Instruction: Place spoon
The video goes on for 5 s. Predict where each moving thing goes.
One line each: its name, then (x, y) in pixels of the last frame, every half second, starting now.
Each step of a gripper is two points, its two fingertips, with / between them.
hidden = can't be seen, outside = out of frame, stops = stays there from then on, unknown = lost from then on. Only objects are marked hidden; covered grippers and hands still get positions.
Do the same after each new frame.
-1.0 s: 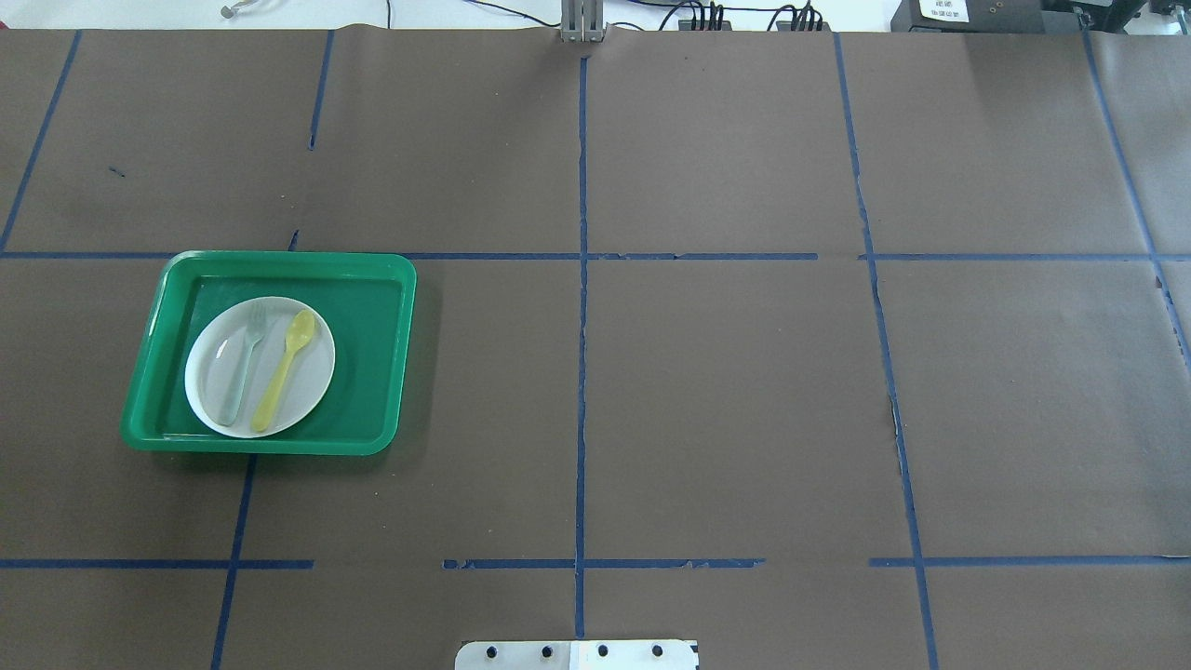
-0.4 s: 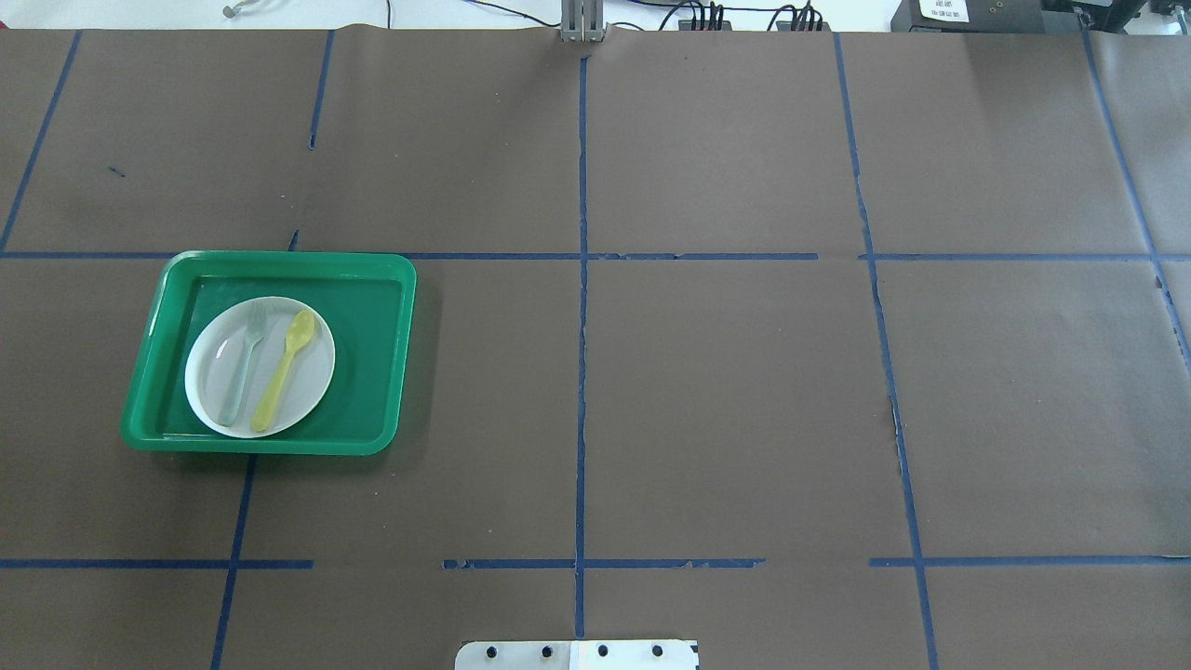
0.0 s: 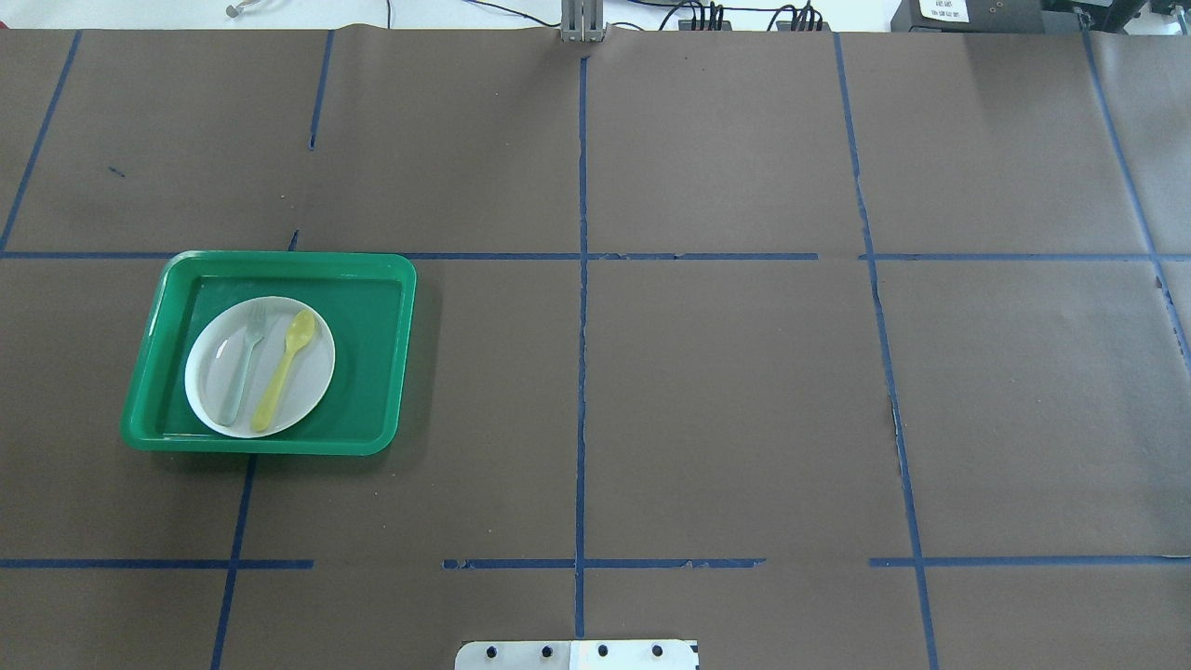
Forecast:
robot's left gripper: outside outside outside (75, 259)/(139, 277) (181, 292)/(244, 311) (230, 320)/(289, 339) (250, 348)/(300, 365) (258, 355)/(300, 370) (265, 363)/(302, 377) (283, 379)/(293, 382) (290, 371)/(301, 373)

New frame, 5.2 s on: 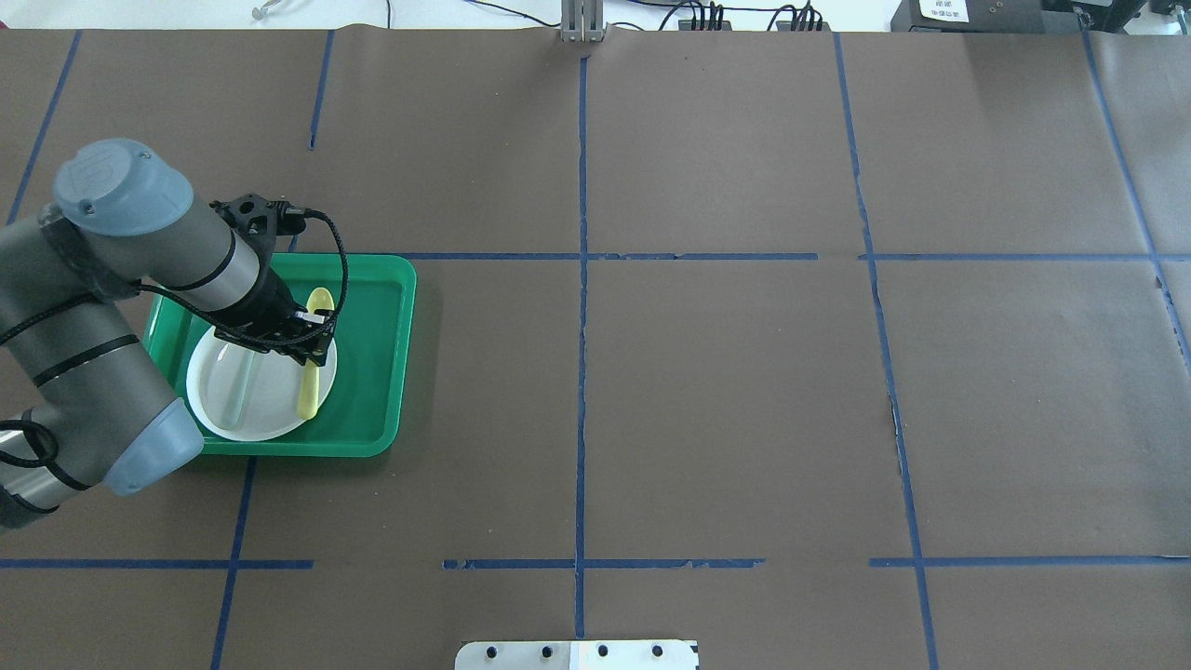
yellow plastic spoon: (315, 350) (346, 362) (369, 371) stops
robot's left gripper: (307, 361)/(319, 362) (358, 368)/(370, 366) (367, 383)/(379, 382) (345, 365)/(388, 362) (284, 259)/(341, 249) (45, 182)/(109, 184) outside outside outside outside outside

